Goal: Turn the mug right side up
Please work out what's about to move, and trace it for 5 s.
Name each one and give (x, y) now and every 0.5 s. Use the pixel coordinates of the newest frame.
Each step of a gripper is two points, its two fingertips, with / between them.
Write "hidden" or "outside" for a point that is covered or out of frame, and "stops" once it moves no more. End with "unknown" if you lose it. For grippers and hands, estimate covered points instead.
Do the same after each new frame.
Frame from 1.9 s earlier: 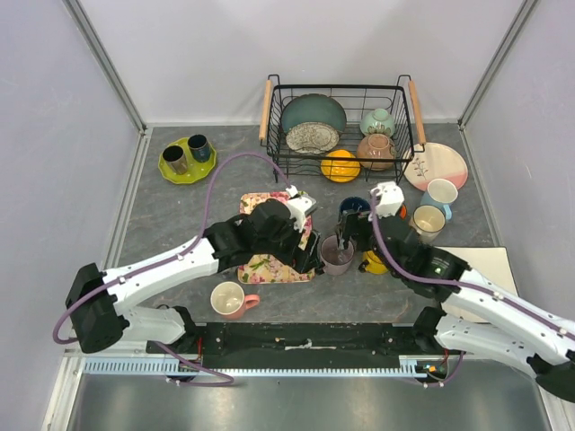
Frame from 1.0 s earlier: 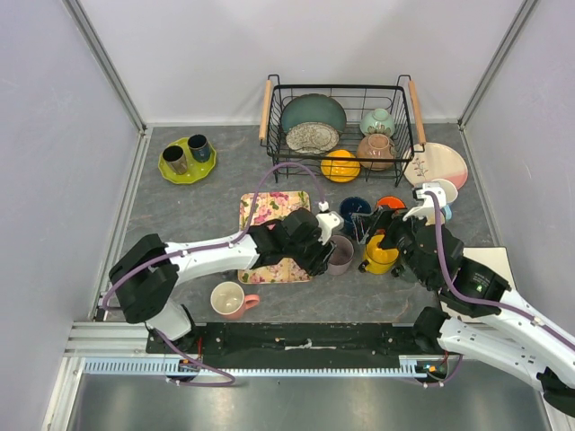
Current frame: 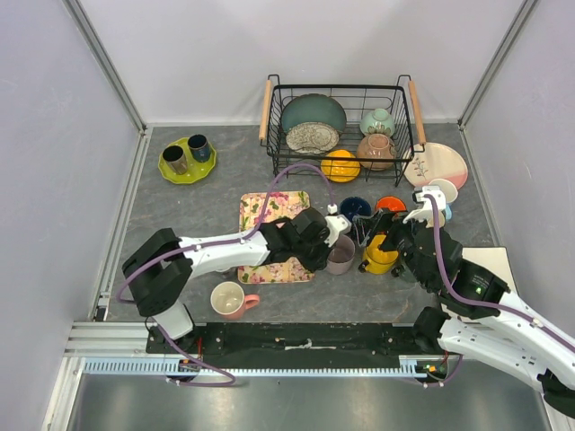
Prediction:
lilac mug: (339, 255) (304, 210) (286, 178) (295, 165) (295, 164) (292, 167) (291, 169) (292, 170) (296, 171) (293, 183) (287, 195)
robot's left gripper: (324, 263)/(325, 264) (307, 233)/(308, 234) (289, 195)/(290, 195) (292, 187)/(292, 187) (291, 189)/(291, 189) (289, 194)/(289, 193) (289, 195)/(289, 195) (290, 200)/(289, 199) (285, 212)/(288, 212) (256, 219)/(265, 218) (226, 218)/(239, 216)
robot's right gripper: (357, 216)/(388, 214) (353, 215)/(384, 213) (325, 219)/(349, 216) (311, 201)/(319, 200) (297, 199)/(302, 197) (294, 192)/(294, 192) (290, 192)/(290, 192) (291, 196)/(291, 196) (301, 194)/(301, 194) (307, 196)/(308, 195) (310, 216)/(311, 215)

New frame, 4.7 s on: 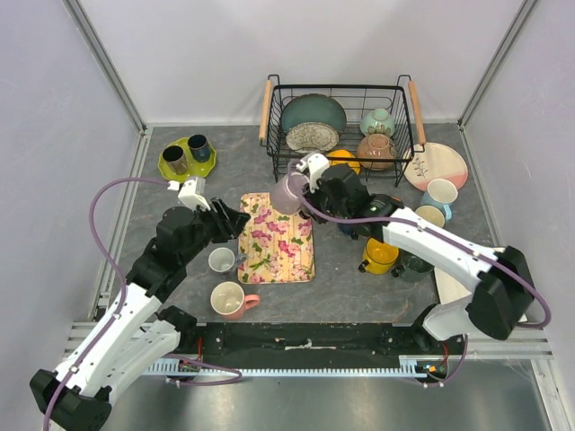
robot's left gripper: (236, 216)/(248, 214) (225, 221)/(237, 219) (224, 223)/(237, 222) (224, 225)/(237, 223) (225, 226)/(238, 224) (227, 226)/(240, 225) (227, 227)/(240, 226) (234, 231)/(246, 230) (244, 234)/(255, 233) stops
robot's right gripper: (309, 206)/(310, 206) (306, 214)/(307, 213) (299, 204)/(300, 203) (304, 207)/(305, 206) (305, 206)/(313, 198) (313, 198)/(321, 191) (310, 195)/(322, 187) (335, 198)/(354, 194) (352, 233)/(374, 232) (351, 229)/(367, 229) (356, 227)/(361, 227)

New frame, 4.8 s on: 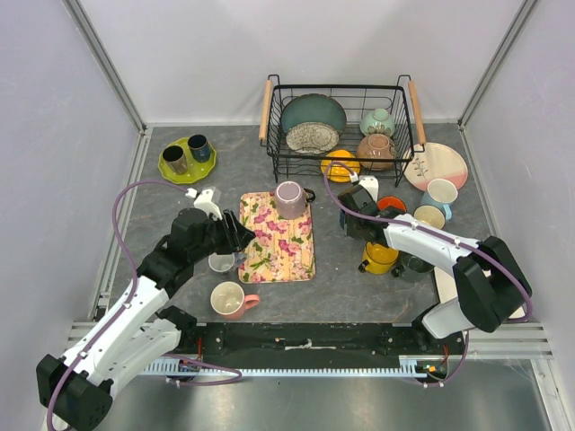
dark blue mug: (354, 215) (355, 212) (334, 203) (299, 192) (278, 194) (280, 190) (283, 185) (283, 185) (281, 187) (275, 185) (258, 174)
robot's left gripper: (242, 235)/(254, 234) (242, 235)/(254, 234) (241, 232)/(251, 231) (263, 224)/(272, 226) (283, 222)/(285, 228) (281, 209)/(282, 212) (281, 205)/(281, 205) (283, 204)/(282, 206) (281, 208)/(281, 208) (272, 204)/(272, 204) (251, 189)/(252, 189)
robot's right gripper: (354, 227)/(364, 227) (358, 226)/(360, 226) (346, 222)/(349, 221) (309, 209)/(310, 210) (291, 212)/(291, 212) (289, 209)/(289, 208) (289, 211)/(289, 210) (286, 213)/(286, 213) (284, 216)/(284, 216) (279, 237)/(283, 232) (297, 245)/(303, 237)

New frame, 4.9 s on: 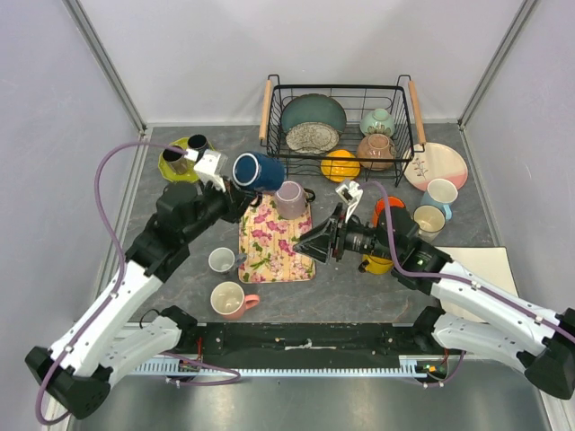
dark blue mug: (259, 172) (251, 188) (256, 197) (258, 202) (258, 201) (258, 202) (258, 203) (257, 203) (260, 202) stops
robot's left gripper: (253, 192)/(254, 193) (241, 201)/(242, 202) (249, 206)/(250, 207) (249, 211)/(250, 211) (249, 212)/(249, 212) (241, 211)/(253, 216) (246, 206)/(252, 208) (254, 224)/(254, 224) (247, 221)/(247, 221) (241, 211)/(241, 211) (238, 200)/(238, 200)
robot's right gripper: (295, 245)/(301, 237) (307, 245)/(313, 236) (310, 248)/(317, 238) (309, 250)/(316, 240) stops

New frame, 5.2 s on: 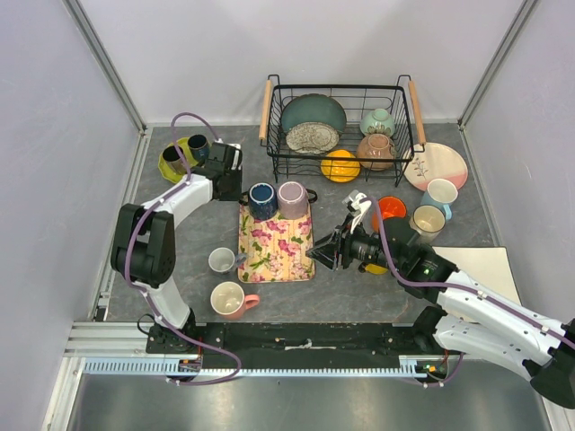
yellow mug: (380, 254) (380, 254) (380, 254) (380, 254) (380, 254) (382, 252) (366, 250) (350, 248) (342, 246) stops
robot's left gripper: (237, 198)/(237, 198) (233, 181)/(233, 181) (310, 236)/(325, 245) (343, 258)/(360, 276) (365, 250)/(376, 264) (365, 258)/(368, 262) (351, 259)/(353, 262) (331, 260)/(334, 261) (316, 252)/(339, 265) (323, 247)/(347, 261) (326, 253)/(340, 262)
robot's right gripper: (308, 252)/(316, 243) (333, 227)/(351, 221) (367, 209)/(398, 211) (382, 205)/(411, 208) (377, 212)/(404, 212) (375, 214)/(402, 214) (373, 212)/(399, 212) (366, 216)/(392, 216) stops

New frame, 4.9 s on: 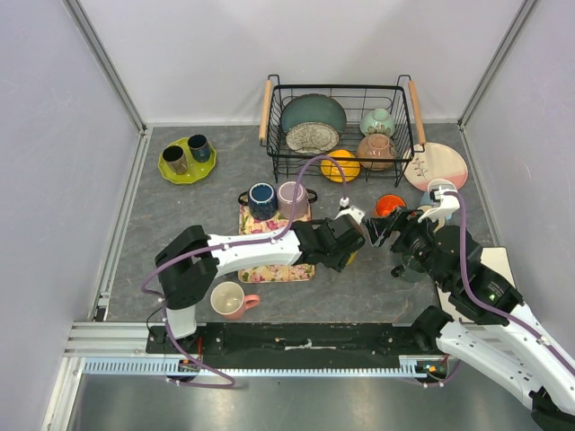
yellow mug: (341, 246) (342, 247) (342, 247) (336, 233) (346, 232) (352, 231) (348, 217) (338, 200) (330, 194) (323, 194) (316, 194)
robot's left gripper: (326, 252)/(341, 261) (330, 257)/(335, 260) (331, 258)/(333, 260) (322, 245)/(325, 247) (331, 243)/(333, 245) (336, 242)/(338, 244) (336, 236)/(338, 238) (325, 210)/(327, 210) (316, 205)/(317, 205) (311, 214)/(311, 214) (309, 219)/(309, 219)
robot's right gripper: (366, 217)/(391, 217) (366, 217)/(391, 217) (366, 217)/(392, 217) (390, 209)/(418, 213) (396, 220)/(424, 225) (397, 225)/(424, 230) (393, 225)/(418, 230) (366, 226)/(384, 227) (333, 226)/(338, 222) (321, 218)/(321, 214) (315, 215)/(314, 214)

